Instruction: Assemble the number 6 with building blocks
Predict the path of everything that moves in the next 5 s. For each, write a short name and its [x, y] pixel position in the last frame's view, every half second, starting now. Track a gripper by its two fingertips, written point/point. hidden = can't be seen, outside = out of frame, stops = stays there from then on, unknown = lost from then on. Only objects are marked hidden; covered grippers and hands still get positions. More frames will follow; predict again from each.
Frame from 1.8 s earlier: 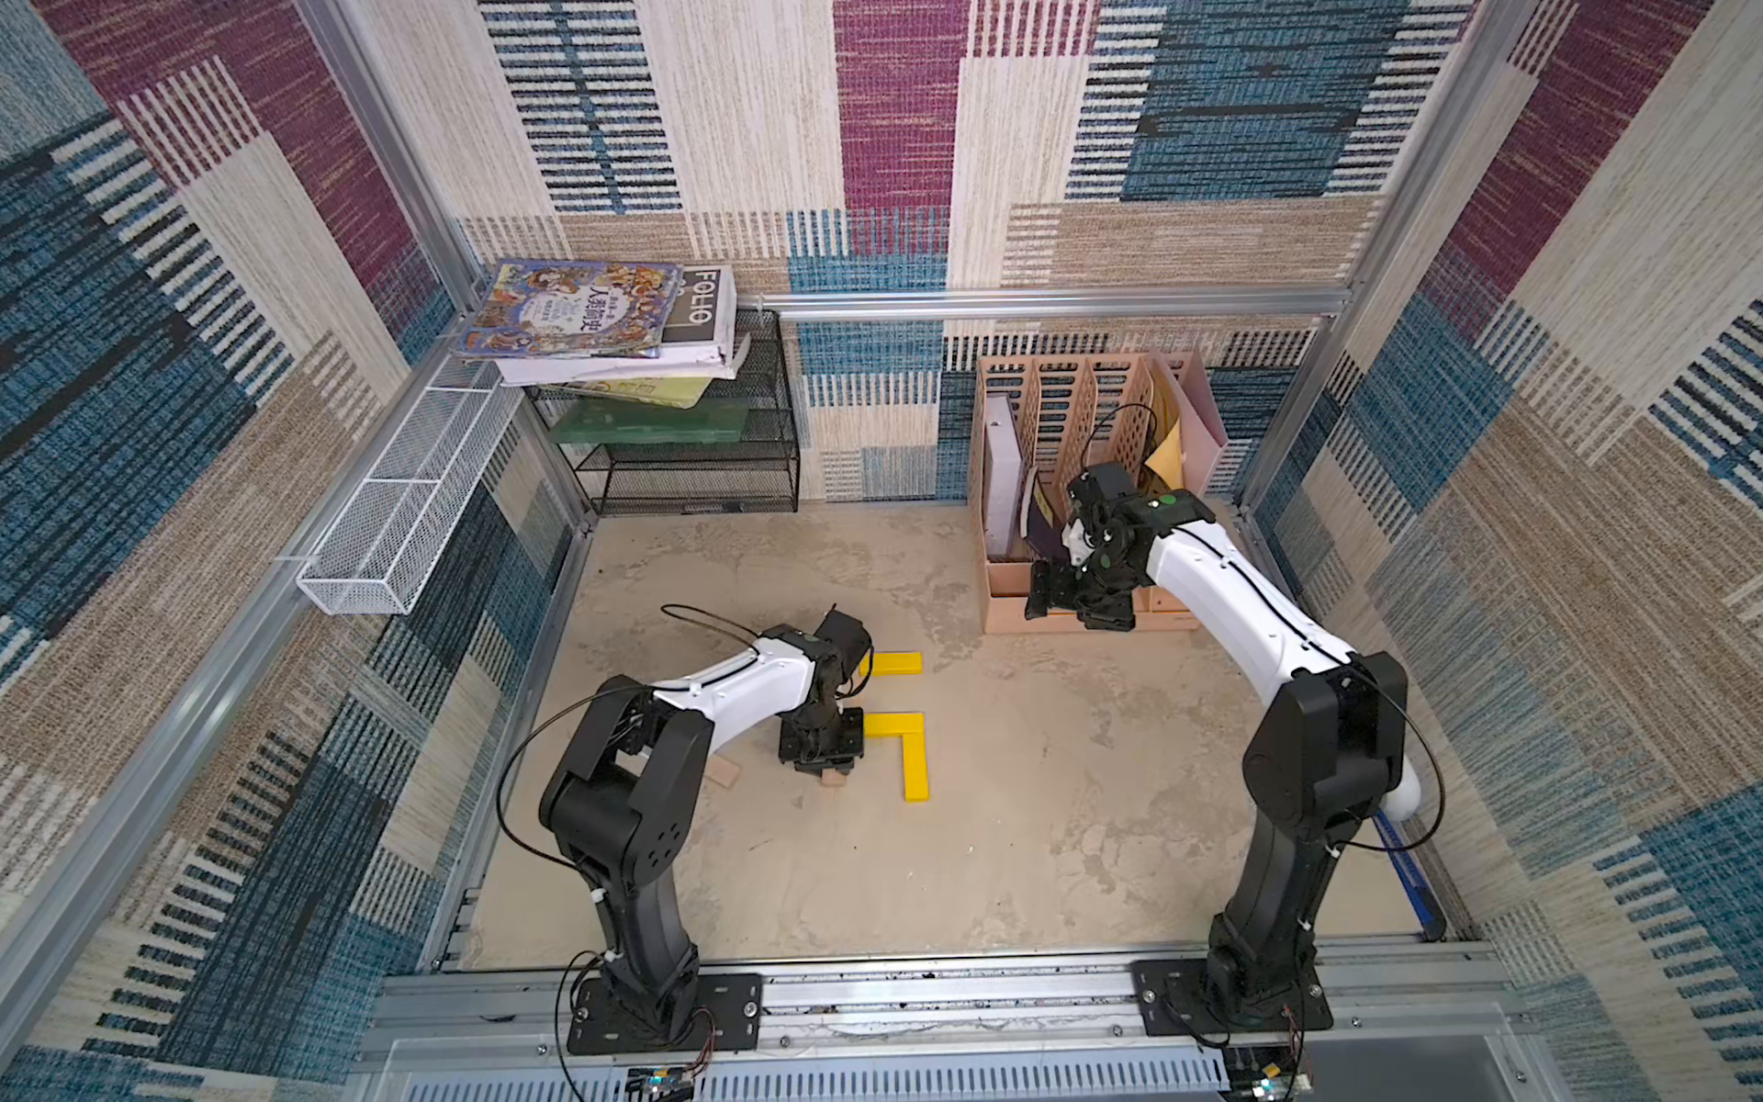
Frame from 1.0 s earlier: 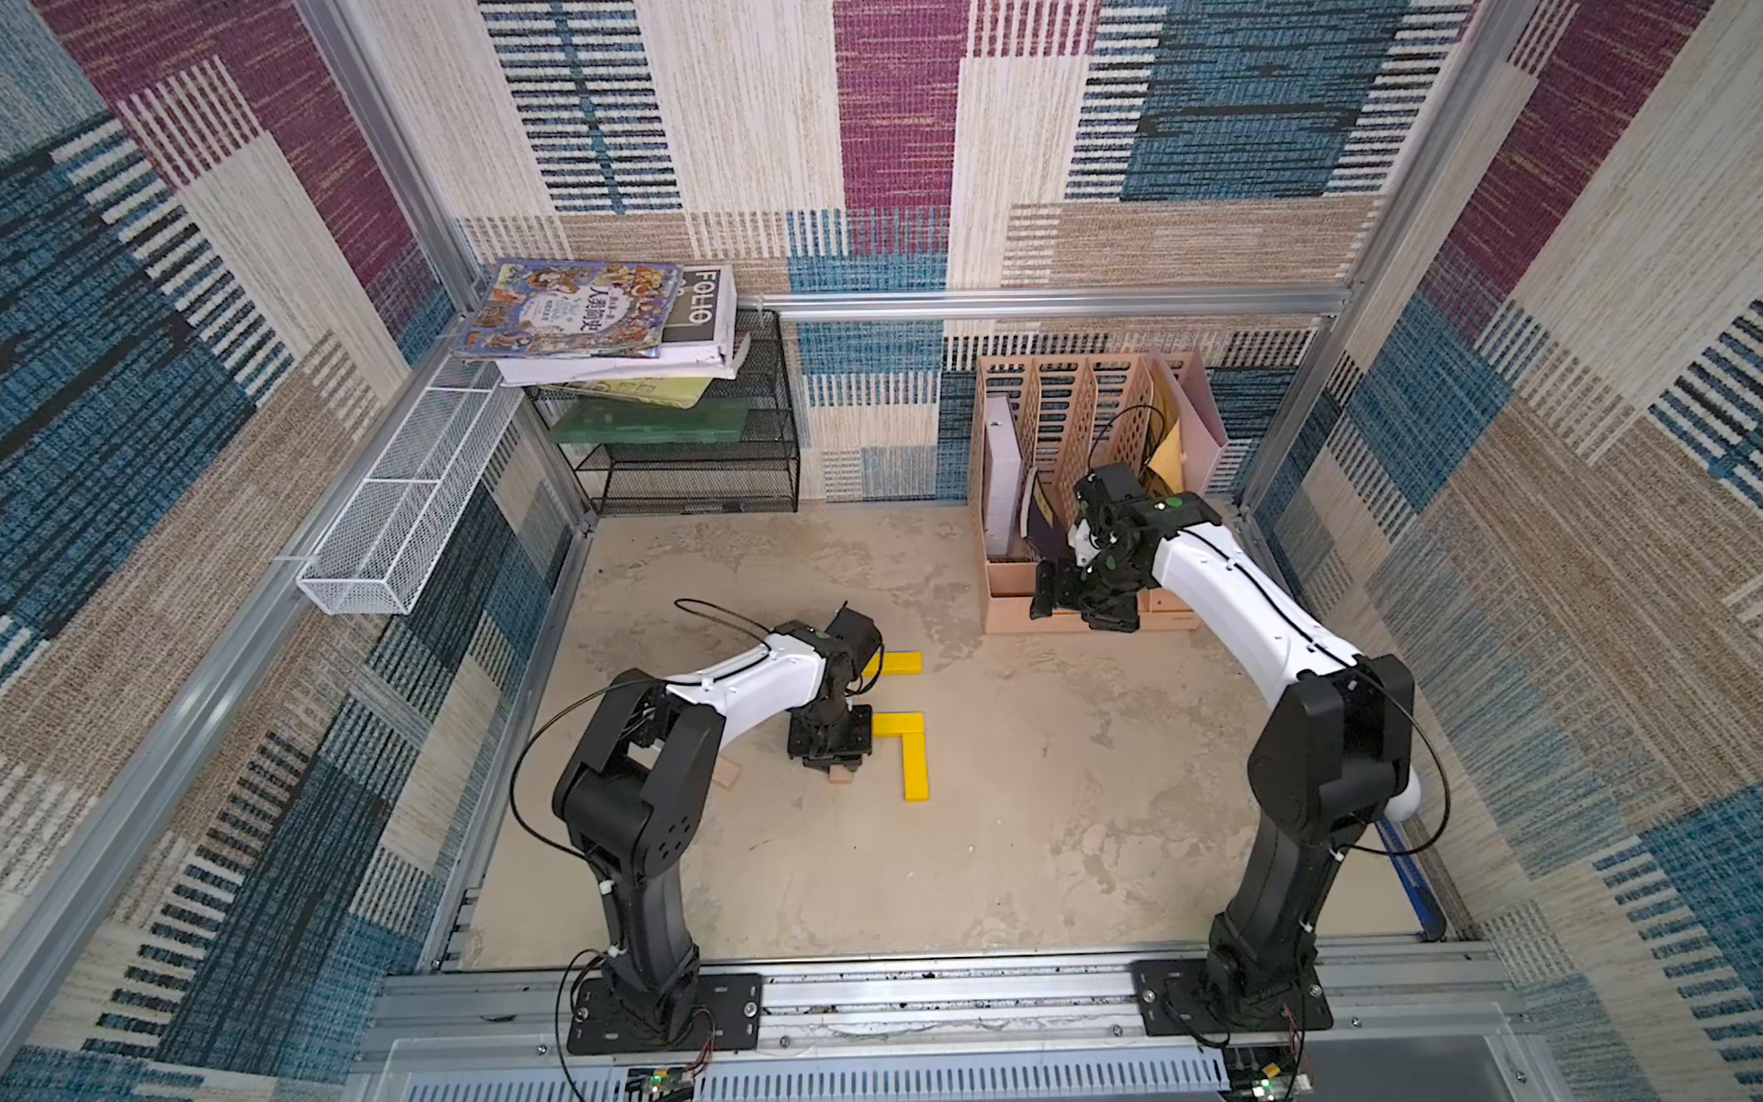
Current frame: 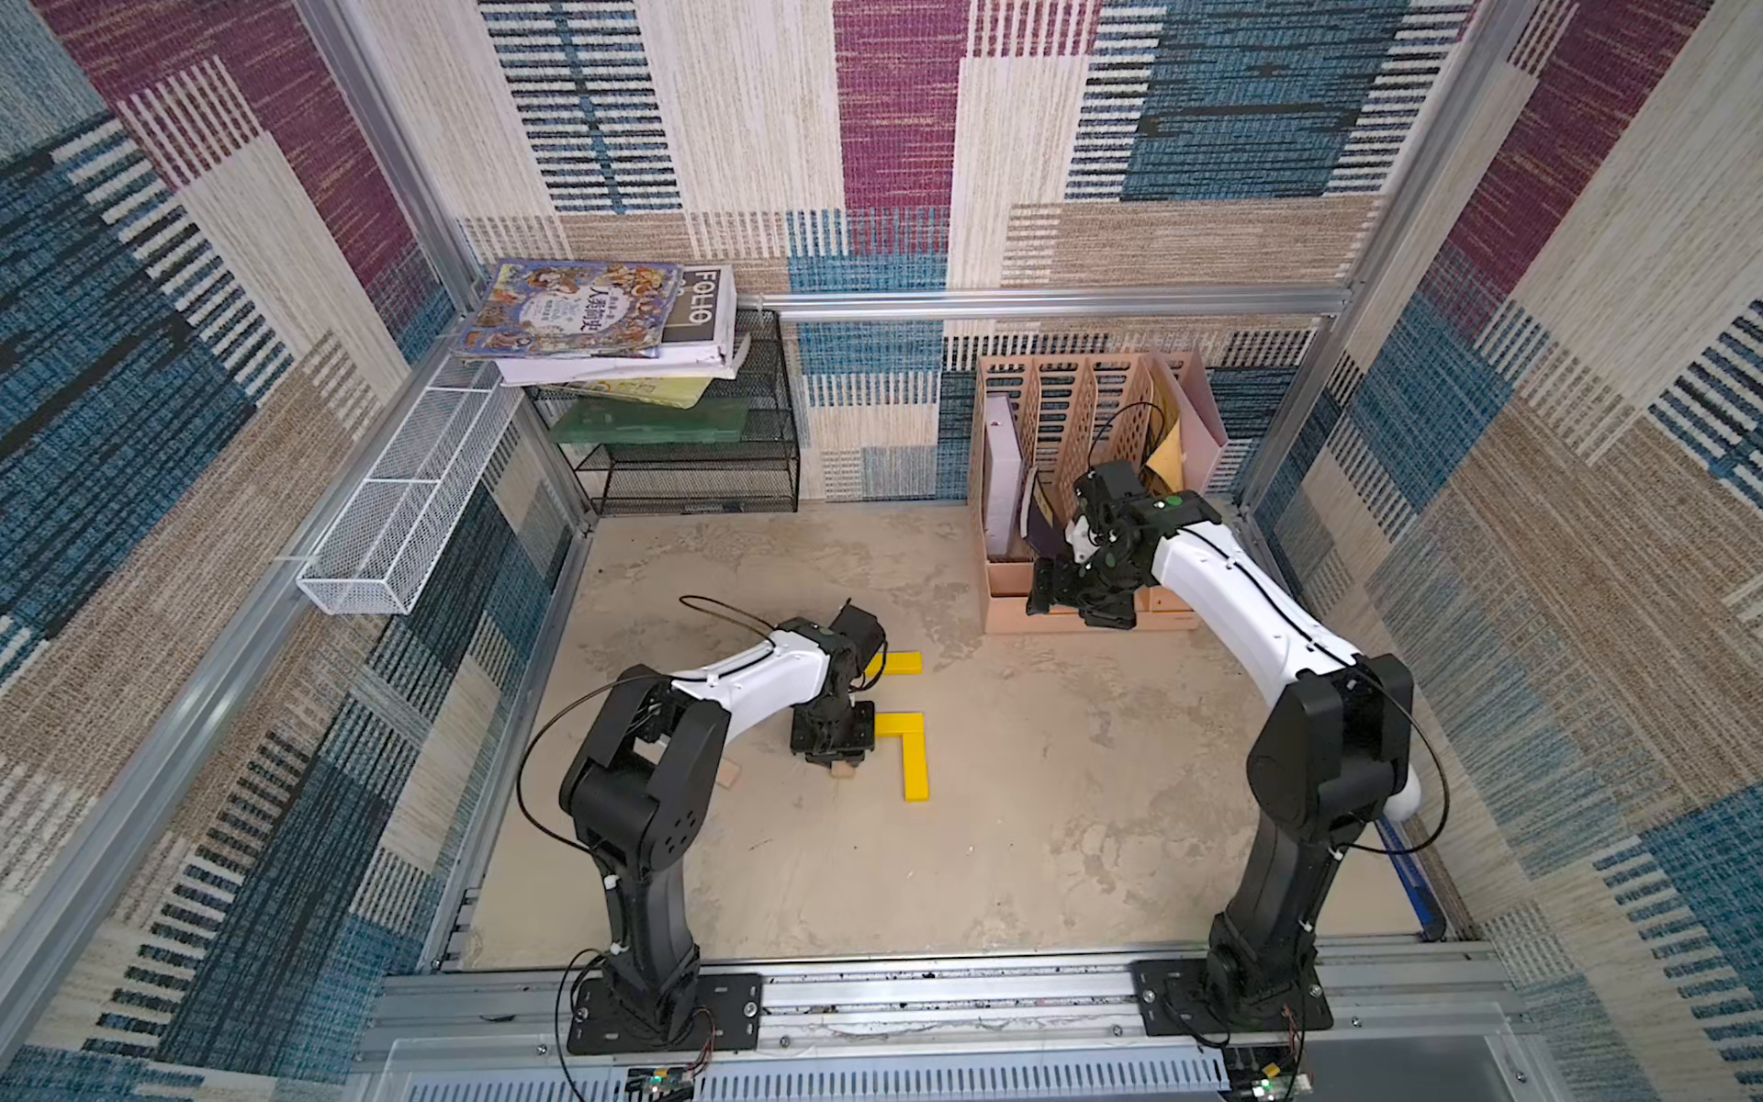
robot's left gripper: [836, 765]/[856, 764] [830, 763]/[859, 760] [825, 760]/[855, 758] [825, 762]/[854, 760] [827, 761]/[856, 759] [831, 756]/[859, 754] [834, 752]/[861, 751] [836, 749]/[863, 747] [834, 746]/[862, 745] [812, 659]/[845, 656] [637, 728]/[672, 695]
robot's right gripper: [1029, 609]/[1087, 621] [1020, 607]/[1082, 620] [1019, 610]/[1080, 621] [1021, 610]/[1082, 622] [1026, 610]/[1086, 622] [1028, 610]/[1088, 622] [1030, 611]/[1086, 622] [1029, 609]/[1085, 620] [1028, 608]/[1084, 620] [993, 564]/[1056, 569] [763, 708]/[808, 671]

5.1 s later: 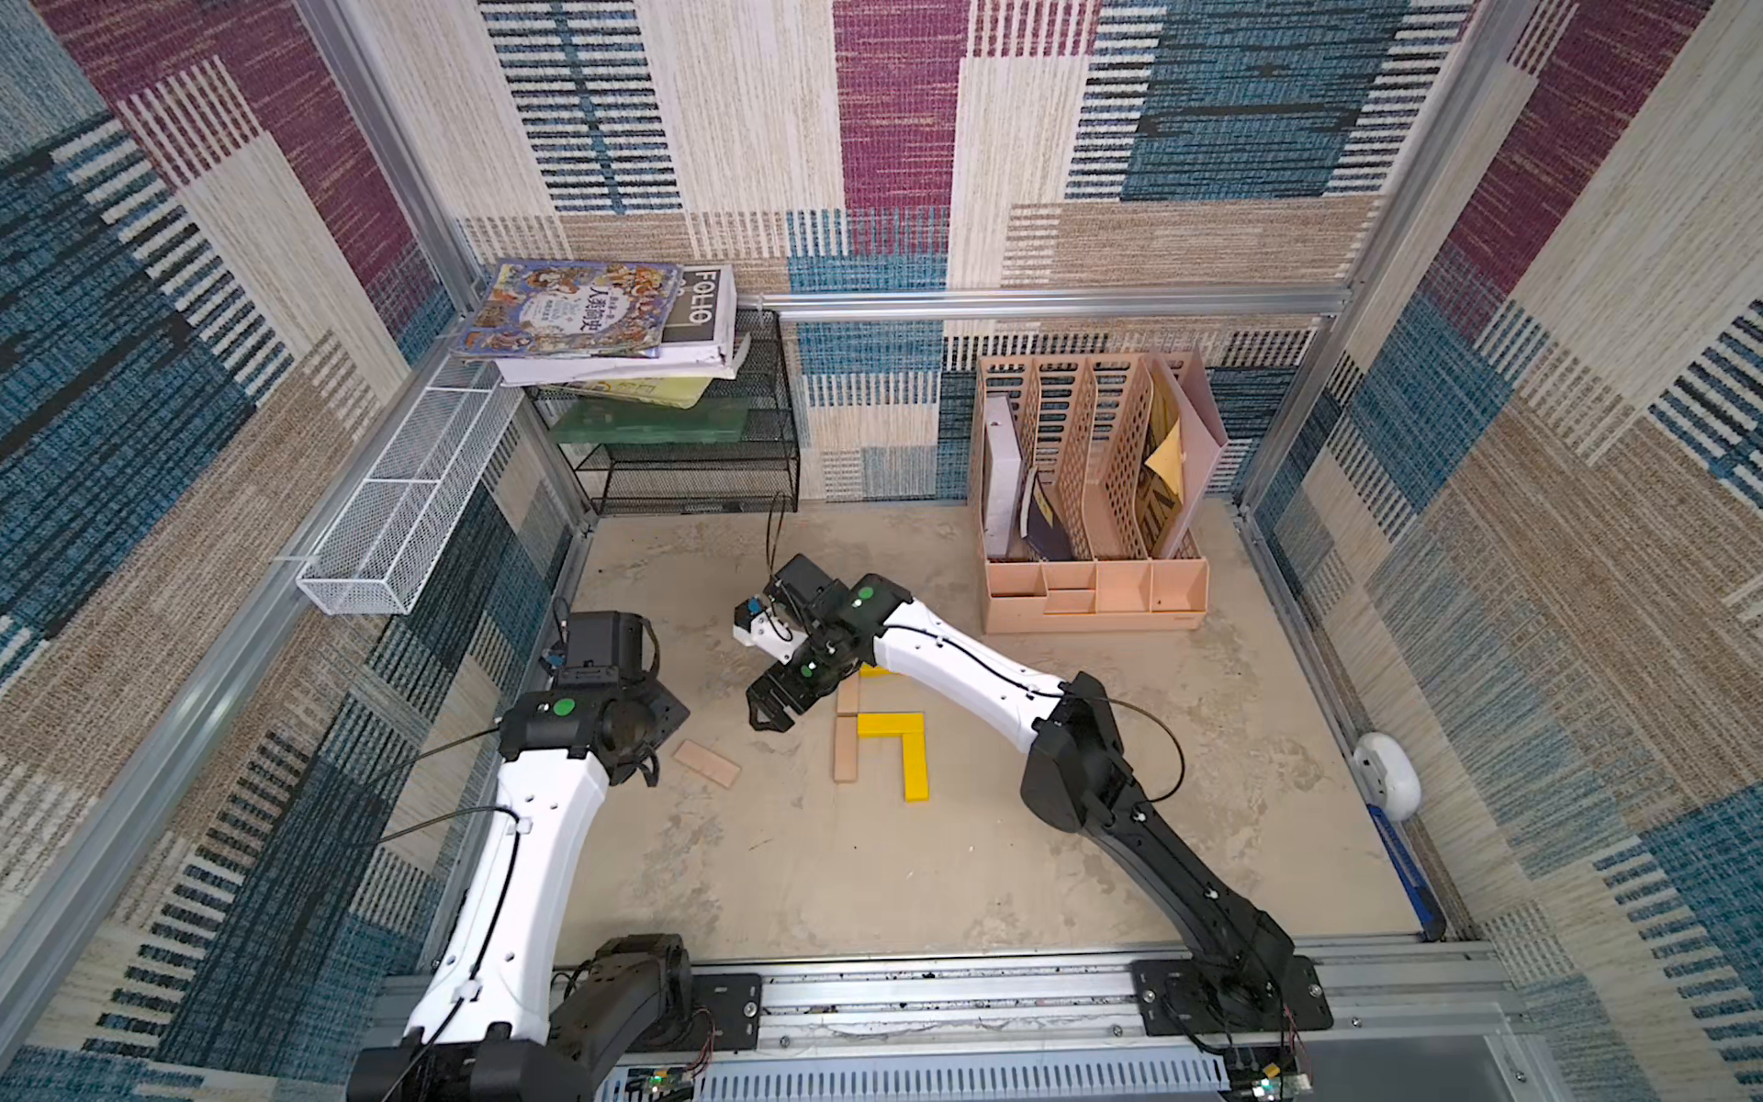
natural wooden block: [708, 763] [708, 763] [708, 763] [708, 763] [795, 727] [811, 801] [822, 818] [829, 824] hidden hidden [853, 804]
robot's left gripper: [632, 745]/[666, 710] [583, 800]/[625, 738] [578, 803]/[622, 740] [579, 802]/[625, 741] [581, 794]/[626, 733] [595, 786]/[638, 727] [601, 780]/[643, 722] stops
robot's right gripper: [756, 723]/[800, 683] [714, 791]/[752, 737] [707, 788]/[733, 750] [720, 775]/[732, 756] [804, 724]/[816, 704] [825, 818]/[831, 795] [850, 843]/[860, 807] [845, 841]/[855, 803] [843, 842]/[850, 815] [860, 828]/[865, 804] [875, 815]/[878, 789]

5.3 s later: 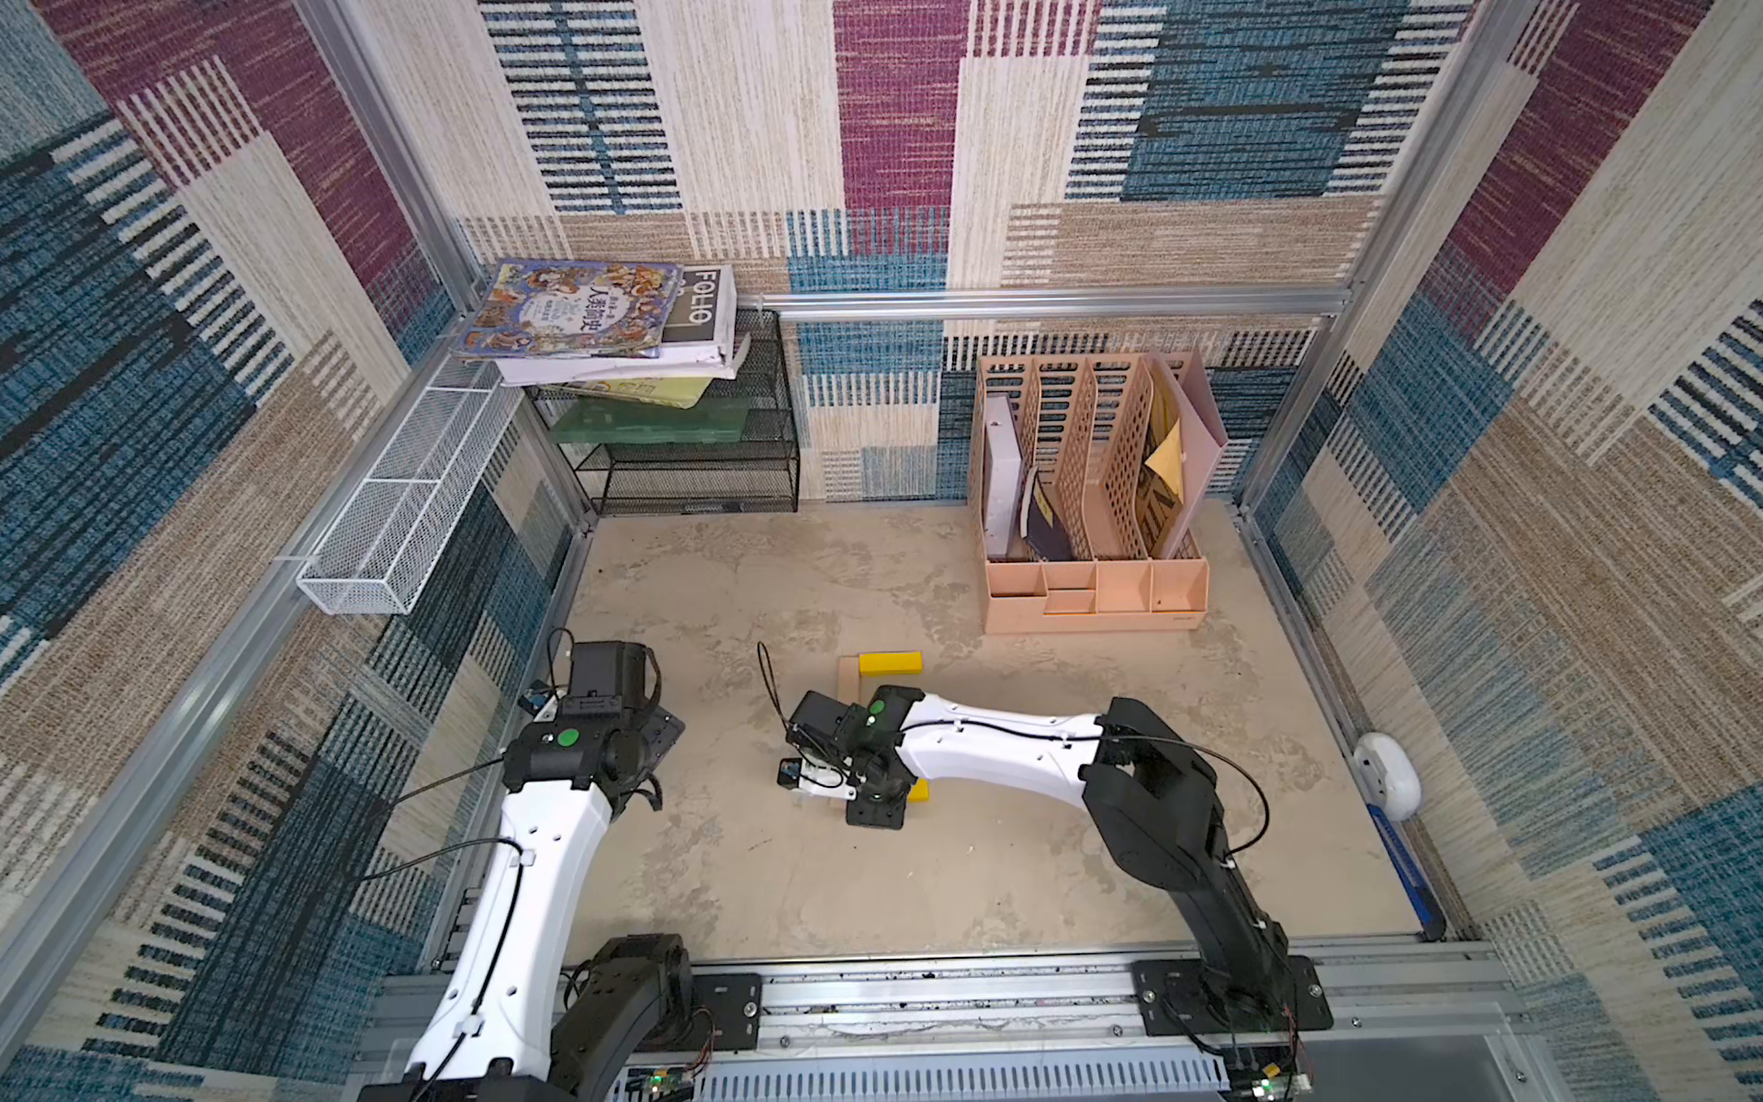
robot's right gripper: [876, 812]/[879, 784] [879, 812]/[882, 783] [886, 808]/[889, 783] [891, 806]/[894, 776] [894, 803]/[898, 776] [895, 803]/[898, 776] [896, 810]/[902, 763] [884, 790]/[894, 737] [985, 748]/[986, 746] [954, 778]/[956, 776] [943, 773]/[945, 770]

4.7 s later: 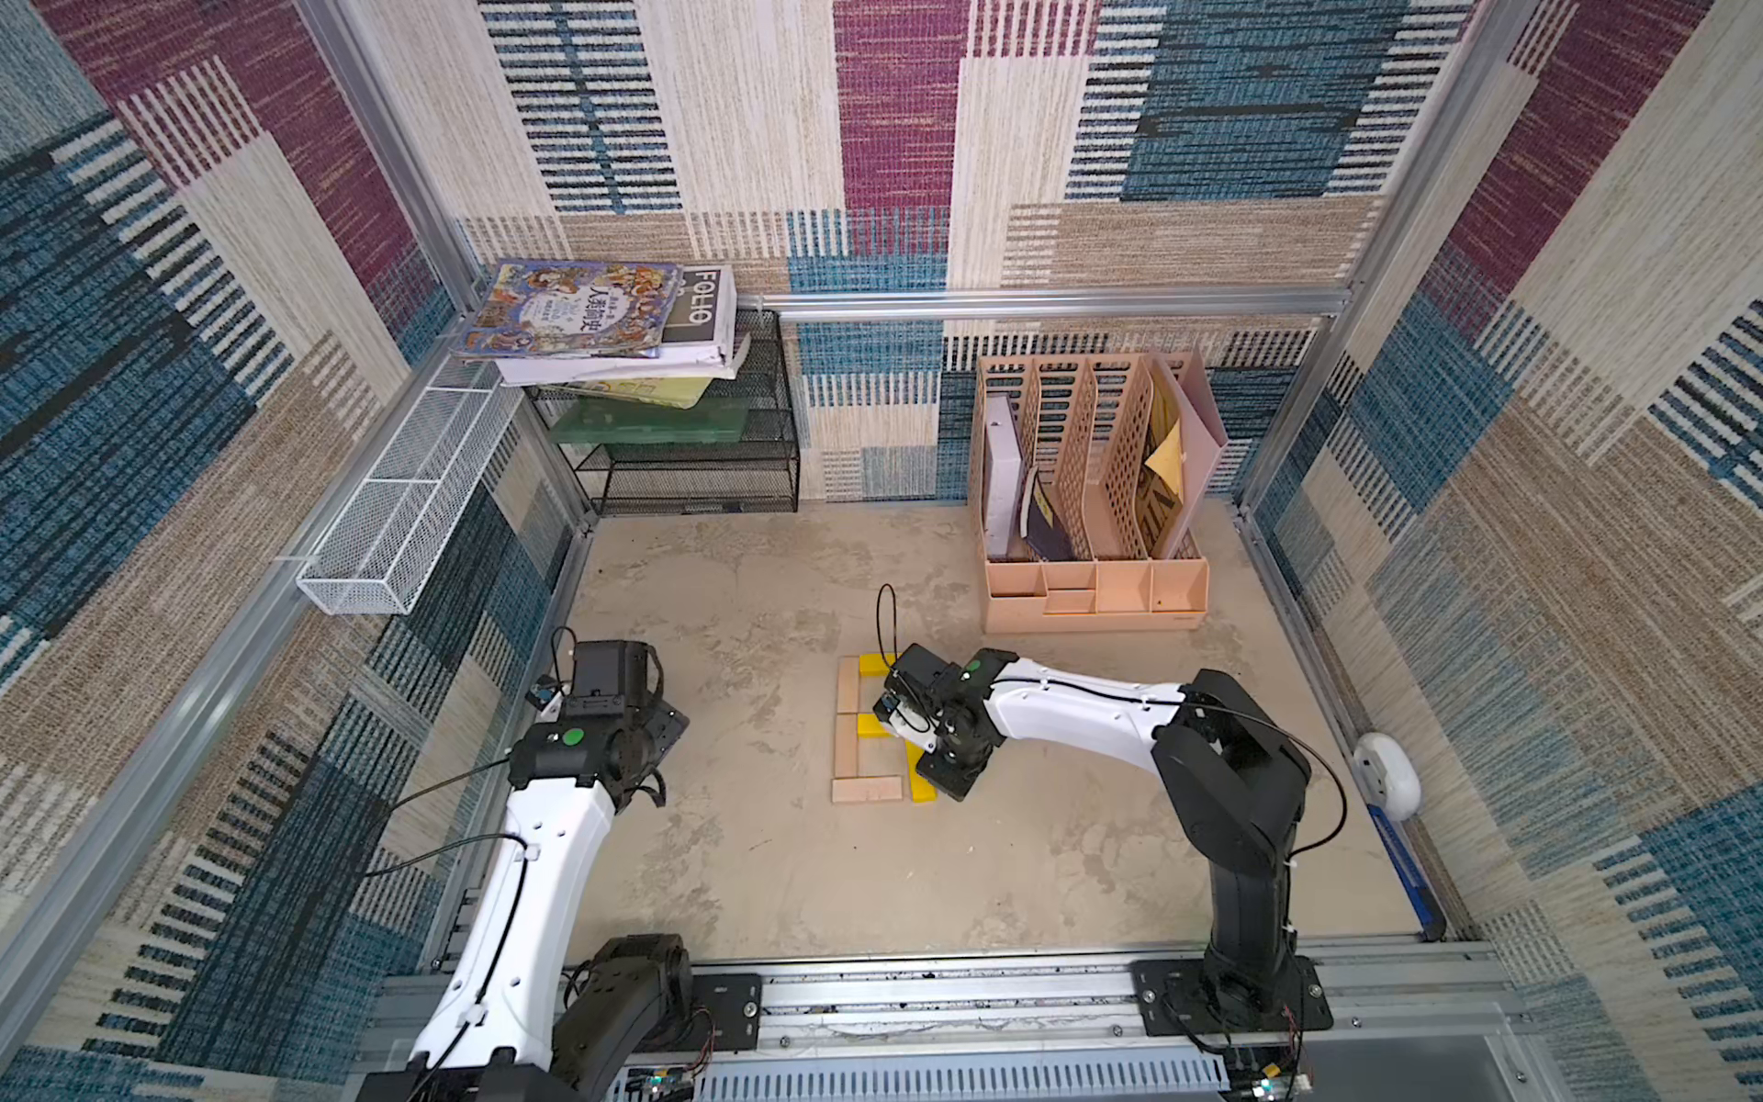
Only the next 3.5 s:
robot's left gripper: [619, 775]/[660, 722] [619, 775]/[660, 722] [620, 773]/[660, 721] [620, 772]/[661, 720] [624, 692]/[684, 662] [659, 680]/[718, 672] stops
robot's right gripper: [950, 776]/[952, 774] [939, 772]/[940, 769] [934, 767]/[935, 765] [937, 759]/[941, 754] [1100, 625]/[1176, 620] [1165, 677]/[1236, 681] [1142, 642]/[1209, 637] [1141, 650]/[1210, 647]

